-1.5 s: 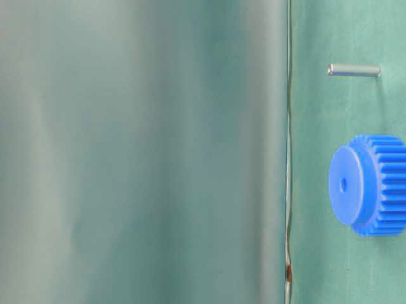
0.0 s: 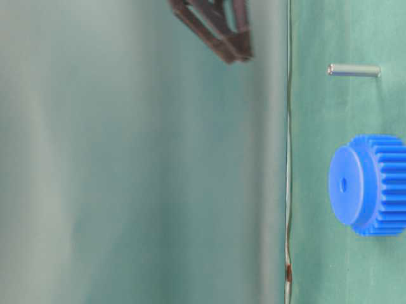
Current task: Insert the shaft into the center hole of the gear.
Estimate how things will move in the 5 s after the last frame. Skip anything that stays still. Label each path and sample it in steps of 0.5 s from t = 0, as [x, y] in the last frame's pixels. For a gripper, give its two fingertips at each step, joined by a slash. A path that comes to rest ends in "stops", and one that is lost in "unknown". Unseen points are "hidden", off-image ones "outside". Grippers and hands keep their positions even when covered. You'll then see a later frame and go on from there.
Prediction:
silver metal shaft: [354, 70] [354, 70] [354, 70] [354, 70] [335, 94] [311, 124] [288, 153] [287, 170] [316, 175] [313, 178] [320, 184]
black robot gripper: [246, 58]/[231, 61] [315, 68]/[293, 66] [342, 72]/[322, 69] [341, 72]/[331, 71] [321, 95]/[313, 95] [296, 125]/[289, 124] [271, 154]/[265, 154] [269, 171]/[263, 170] [300, 179]/[294, 178] [299, 183]/[292, 181] [305, 190]/[298, 188]

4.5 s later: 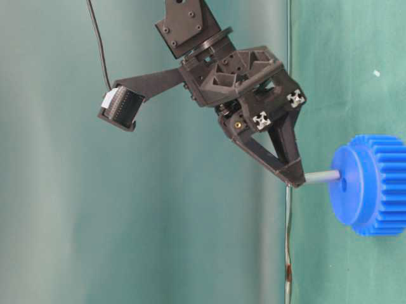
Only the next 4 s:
silver metal shaft: [313, 178] [320, 184] [320, 189] [347, 186] [357, 184] stops
black robot gripper: [299, 183]/[292, 181] [305, 190]/[298, 188] [305, 196]/[298, 194] [333, 189]/[326, 187] [341, 187]/[335, 186] [349, 189]/[323, 178] [256, 174]/[249, 169] [198, 109]/[192, 106] [141, 43]/[135, 42]

